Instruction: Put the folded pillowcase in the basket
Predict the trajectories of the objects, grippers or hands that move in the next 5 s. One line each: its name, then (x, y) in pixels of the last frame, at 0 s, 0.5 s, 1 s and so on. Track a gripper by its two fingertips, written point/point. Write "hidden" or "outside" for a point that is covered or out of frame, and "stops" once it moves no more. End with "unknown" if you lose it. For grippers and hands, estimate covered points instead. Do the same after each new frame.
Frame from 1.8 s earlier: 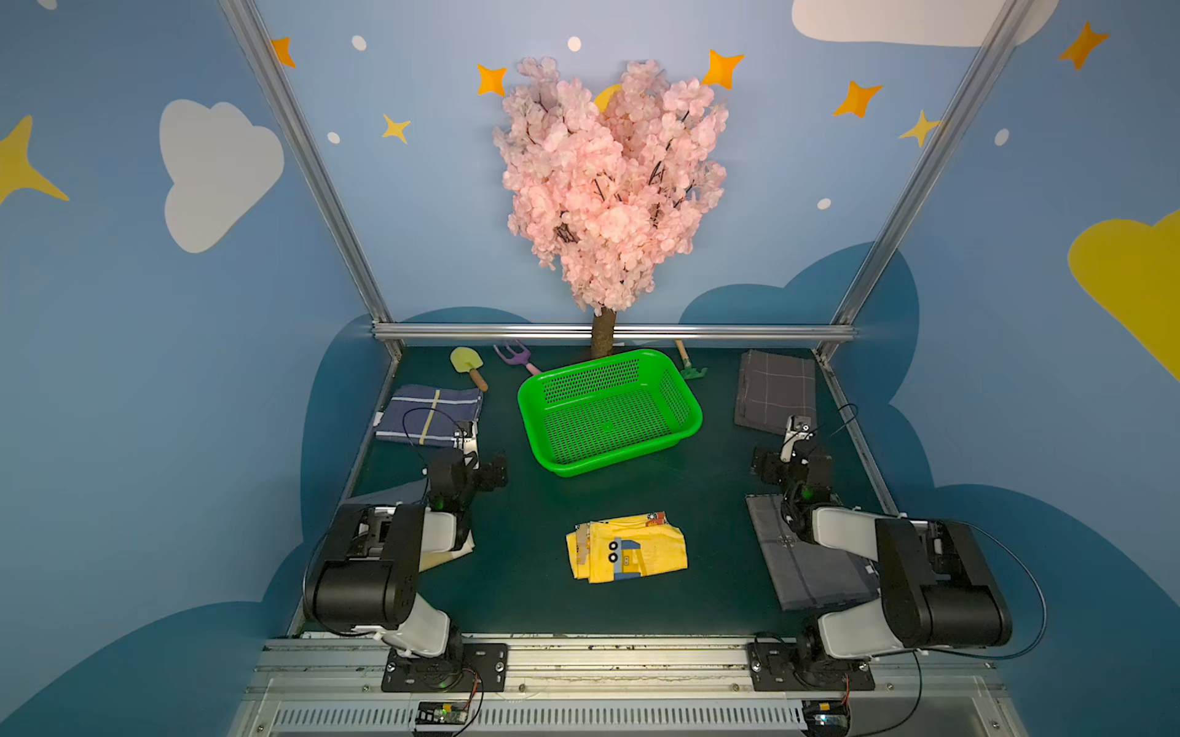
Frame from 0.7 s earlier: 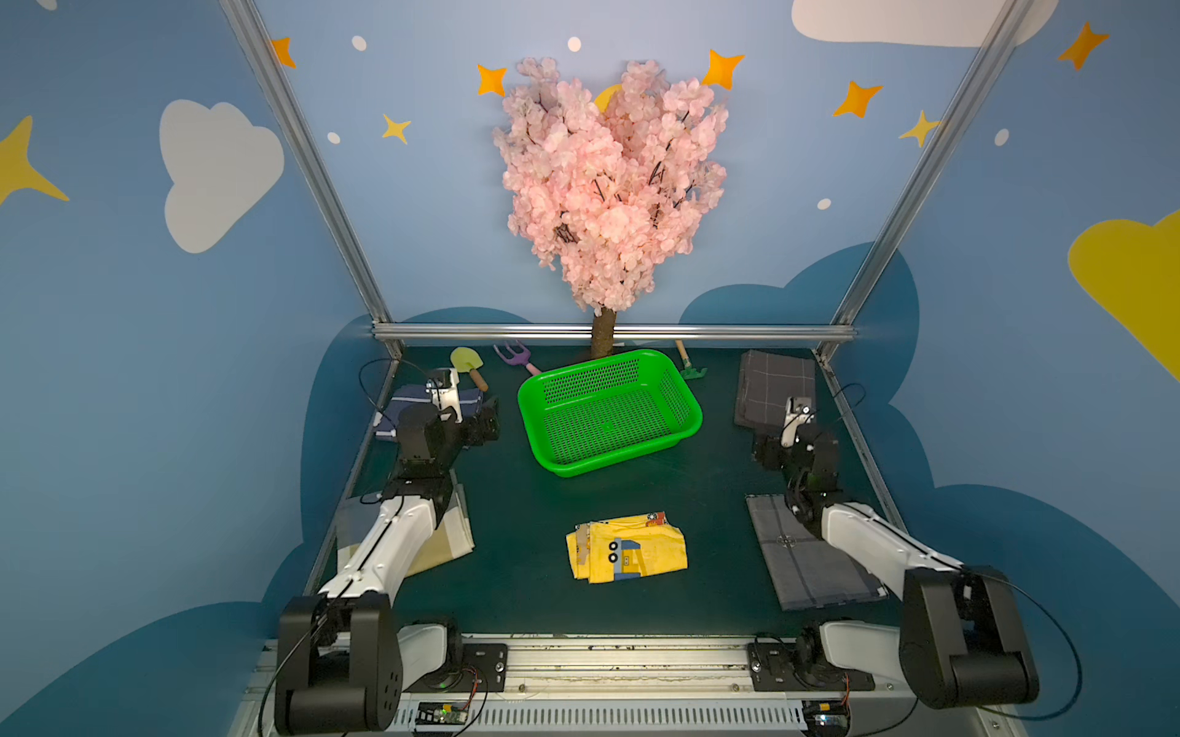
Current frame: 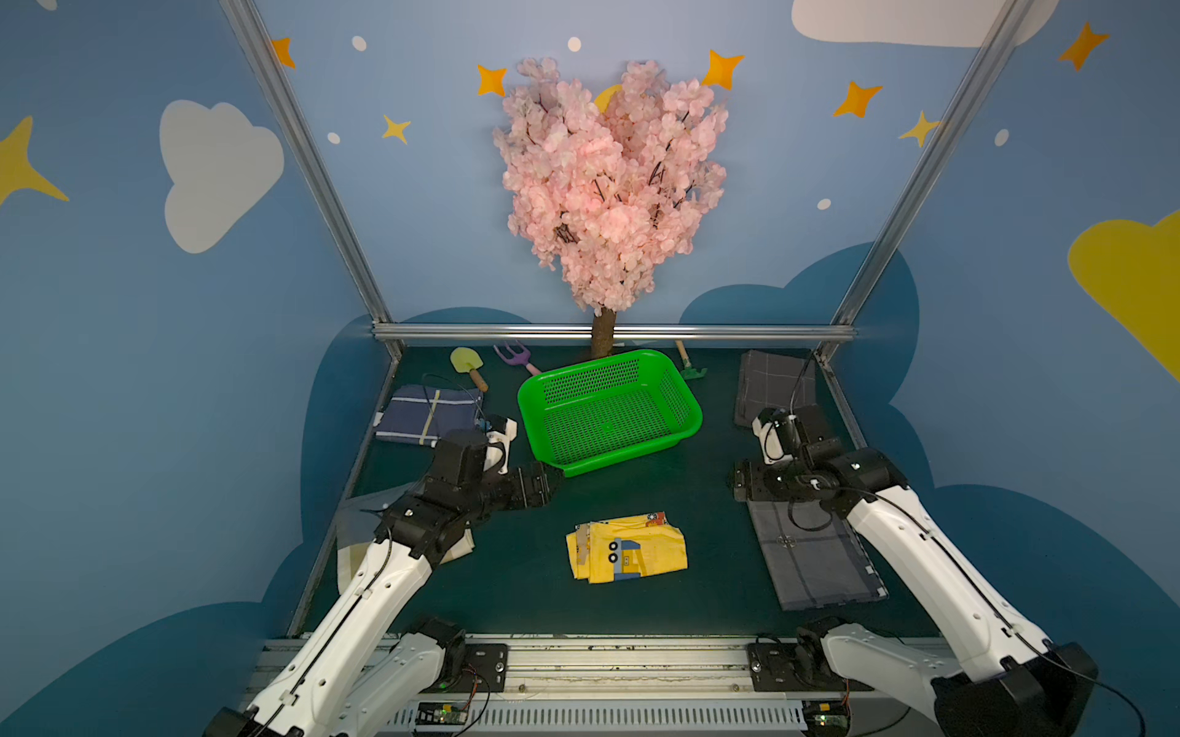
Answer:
yellow cartoon pillowcase: (627, 549) (627, 549) (627, 549) (627, 549) (627, 548) (626, 537) (625, 492) (619, 424) (610, 398) (607, 402) (603, 416)
robot's left gripper: (522, 478)/(561, 474) (544, 536)/(585, 527) (555, 550)/(594, 536) (567, 549)/(599, 536) (581, 556)/(588, 553) (584, 554)/(585, 554) (593, 502)/(594, 502) (578, 422)/(578, 422) (578, 401)/(578, 401) (575, 408)/(575, 408) (554, 418)/(577, 408)
robot's right gripper: (728, 481)/(770, 481) (689, 536)/(720, 545) (669, 543)/(697, 551) (656, 548)/(681, 555) (659, 550)/(673, 554) (665, 553)/(665, 553) (664, 494)/(664, 494) (654, 421)/(655, 421) (638, 394)/(638, 394) (637, 393)/(638, 393) (626, 391)/(653, 396)

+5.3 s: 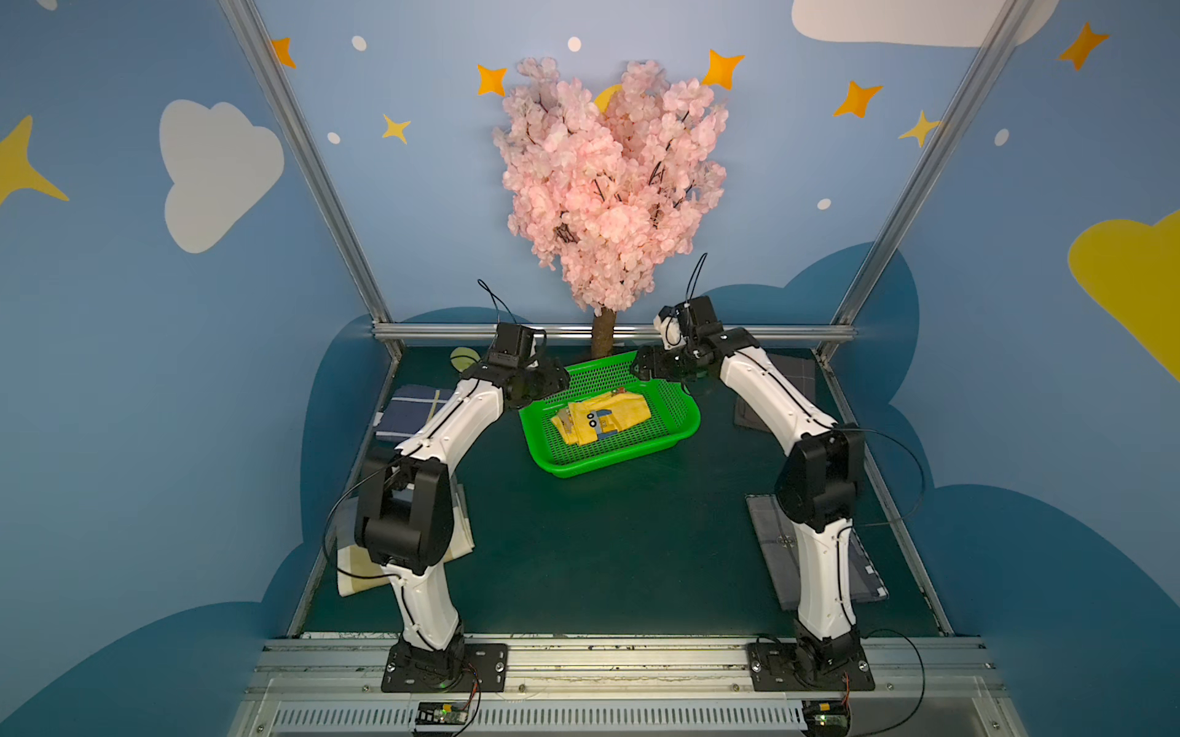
gray striped pillowcase: (813, 549) (813, 549) (813, 549) (813, 549) (813, 549) (813, 549) (800, 548) (723, 542) (713, 538) (703, 535) (701, 534)
robot's left gripper: (540, 386)/(567, 375) (620, 407)/(653, 405) (703, 505)/(741, 508) (754, 525)/(793, 526) (747, 534)/(783, 535) (758, 535)/(773, 535) (759, 535)/(759, 535) (671, 532)/(671, 532) (644, 531)/(653, 530) (644, 530)/(663, 526) (648, 530)/(667, 526)
robot's right gripper: (632, 368)/(663, 370) (718, 390)/(761, 393) (778, 441)/(825, 454) (787, 448)/(833, 463) (791, 451)/(837, 467) (792, 453)/(837, 469) (790, 457)/(835, 472) (763, 467)/(800, 483) (730, 495)/(764, 512) (720, 498)/(753, 513) (712, 505)/(746, 519)

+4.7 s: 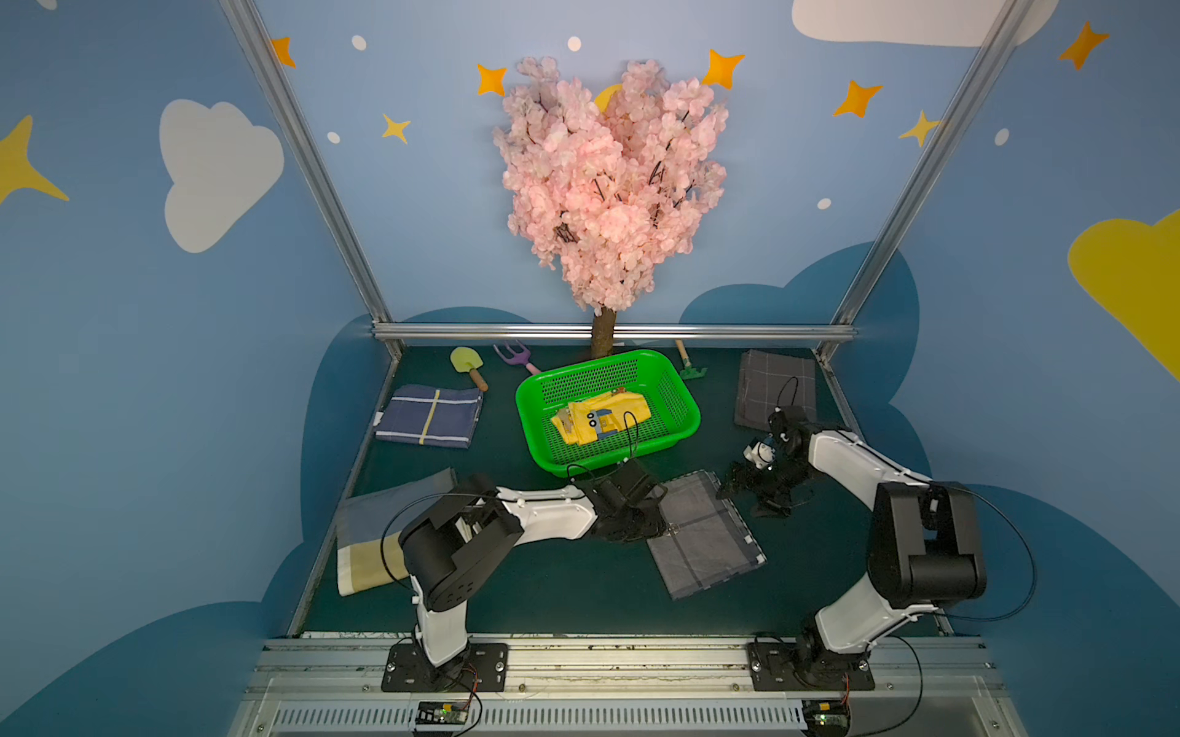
gray striped pillowcase: (701, 534) (701, 534) (696, 534) (692, 521) (674, 467) (628, 401) (606, 384) (608, 396) (608, 406) stops
robot's left gripper: (646, 530)/(665, 526) (648, 530)/(667, 526) (653, 531)/(654, 531) (649, 528)/(649, 527) (656, 474)/(656, 474) (588, 394)/(588, 394) (572, 388)/(572, 388) (577, 405)/(577, 405) (575, 419)/(579, 417) (556, 419)/(581, 407) (551, 385)/(579, 375)
robot's right gripper: (718, 498)/(751, 512) (712, 507)/(744, 519) (710, 517)/(715, 519) (700, 517)/(701, 517) (686, 450)/(687, 450) (641, 378)/(642, 378) (621, 371)/(622, 371) (626, 381)/(627, 381) (626, 397)/(632, 399) (626, 402)/(650, 407) (644, 368)/(674, 372)

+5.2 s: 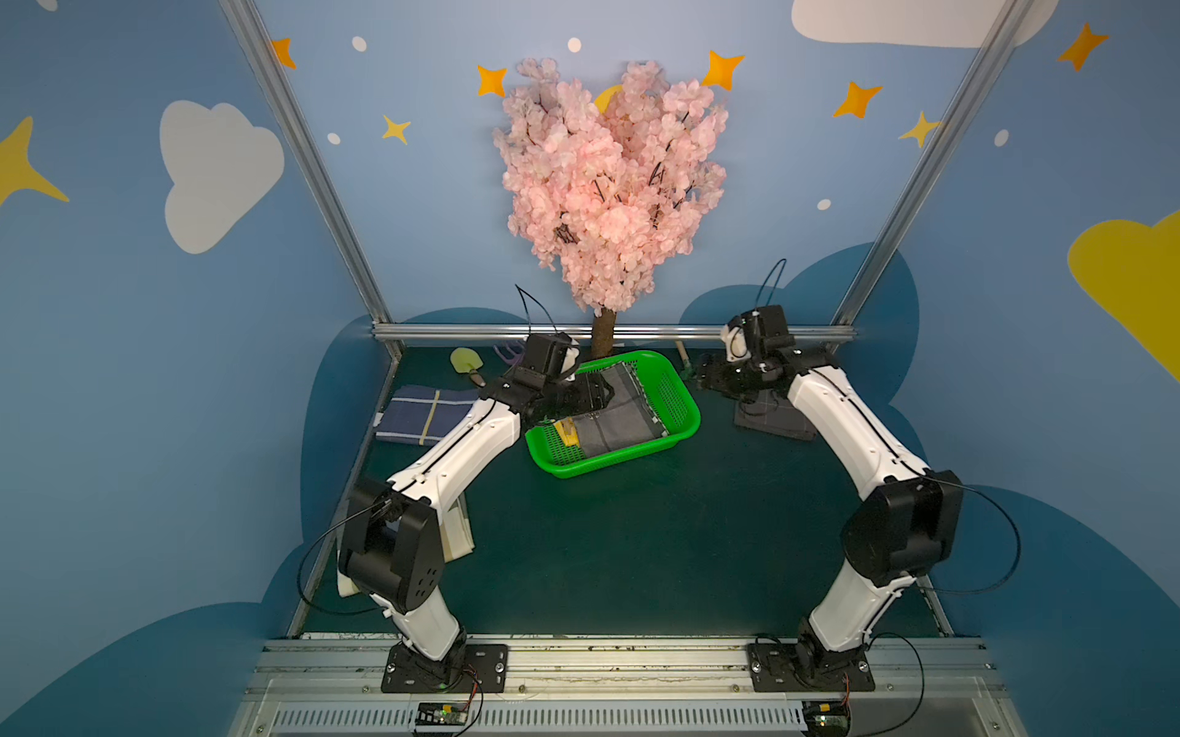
dark gray checked pillowcase: (776, 394) (776, 394) (776, 394) (776, 394) (775, 394) (770, 398) (738, 432) (697, 475) (690, 483) (684, 489) (680, 492)
robot's left gripper: (583, 398)/(612, 391) (639, 465)/(670, 465) (647, 478)/(677, 478) (655, 479)/(685, 479) (657, 476)/(686, 476) (656, 476)/(686, 476) (644, 506)/(679, 501) (636, 537)/(675, 526) (649, 536)/(682, 518) (660, 533)/(687, 510) (667, 527)/(675, 518)
robot's right gripper: (692, 379)/(723, 387) (804, 401)/(828, 427) (804, 416)/(826, 442) (805, 418)/(827, 442) (797, 411)/(815, 430) (792, 424)/(793, 424) (757, 468)/(757, 468) (710, 514)/(710, 514) (696, 517)/(696, 517) (689, 522)/(689, 522) (678, 528)/(680, 529)

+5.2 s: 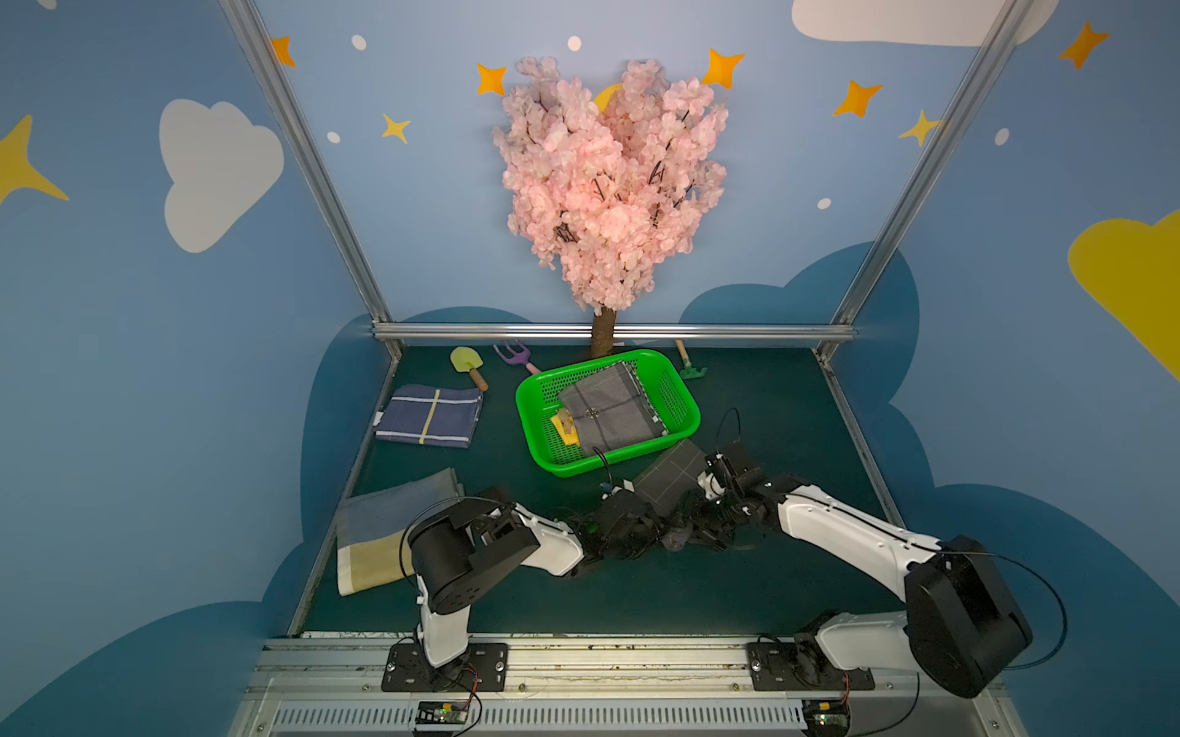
dark gray checked pillowcase: (678, 494) (668, 508) (658, 525) (651, 534) (645, 522) (642, 483) (628, 413) (619, 377) (619, 386) (617, 398) (615, 402)
robot's left gripper: (669, 524)/(670, 523) (650, 527)/(651, 527) (620, 558)/(622, 558) (612, 557)/(614, 557) (607, 546)/(609, 546) (608, 498)/(610, 498) (599, 416)/(601, 416) (584, 395)/(585, 394) (587, 403)/(589, 403) (587, 415)/(589, 414) (581, 422)/(590, 418)
robot's right gripper: (666, 522)/(688, 537) (708, 460)/(742, 481) (690, 484)/(721, 494) (670, 506)/(694, 511) (671, 524)/(671, 524) (666, 470)/(667, 470) (662, 386)/(663, 386) (646, 356)/(647, 356) (646, 368)/(647, 368) (644, 383)/(645, 383) (638, 384)/(649, 386)

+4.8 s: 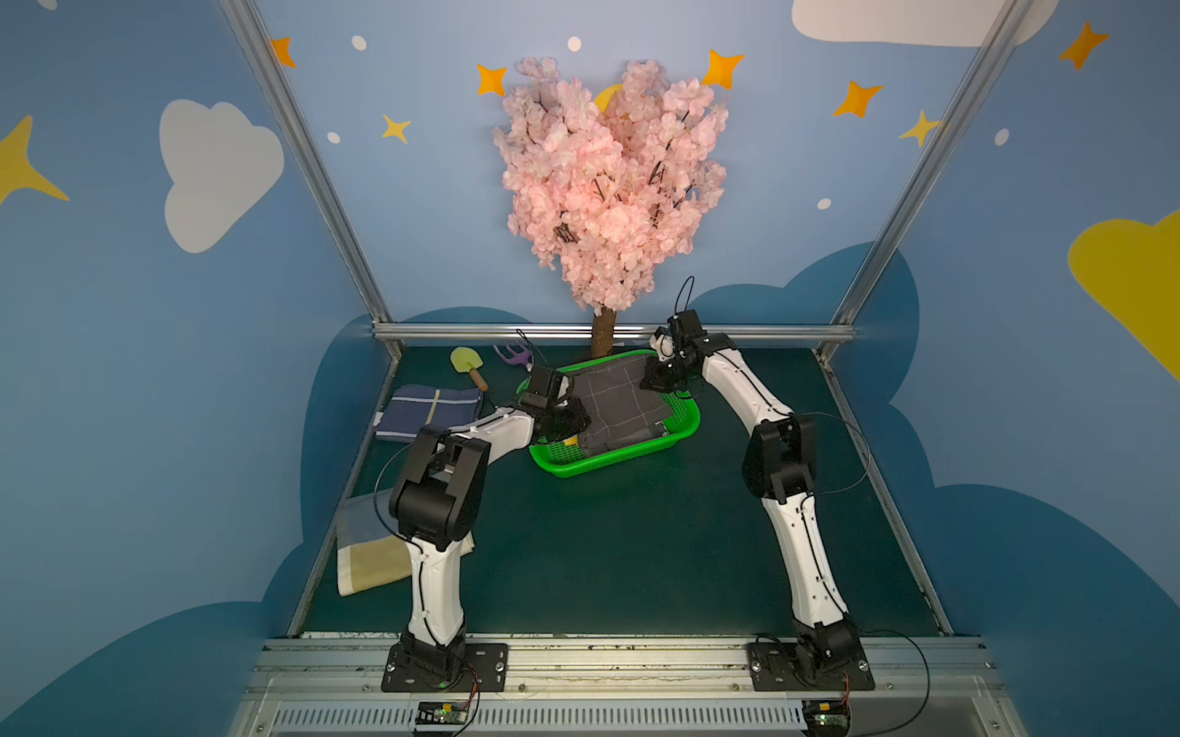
blue and beige pillowcase: (402, 531) (402, 531) (402, 531) (402, 531) (402, 531) (402, 531) (402, 531) (404, 531) (414, 532) (491, 532) (544, 545)
robot's left gripper: (584, 421)/(588, 419) (570, 425)/(593, 416) (545, 392)/(574, 383) (447, 420)/(485, 404) (412, 488)/(451, 464) (381, 487)/(429, 457) (372, 471)/(423, 441) (376, 477)/(427, 447) (381, 478)/(431, 449) (416, 498)/(458, 468) (457, 523)/(490, 491)
robot's right gripper: (642, 385)/(644, 385) (634, 383)/(653, 387) (633, 364)/(659, 365) (619, 366)/(656, 357) (514, 478)/(547, 460) (464, 516)/(498, 498) (448, 539)/(479, 524) (455, 543)/(467, 538) (475, 540)/(475, 540) (551, 534)/(551, 534) (620, 531)/(620, 531)

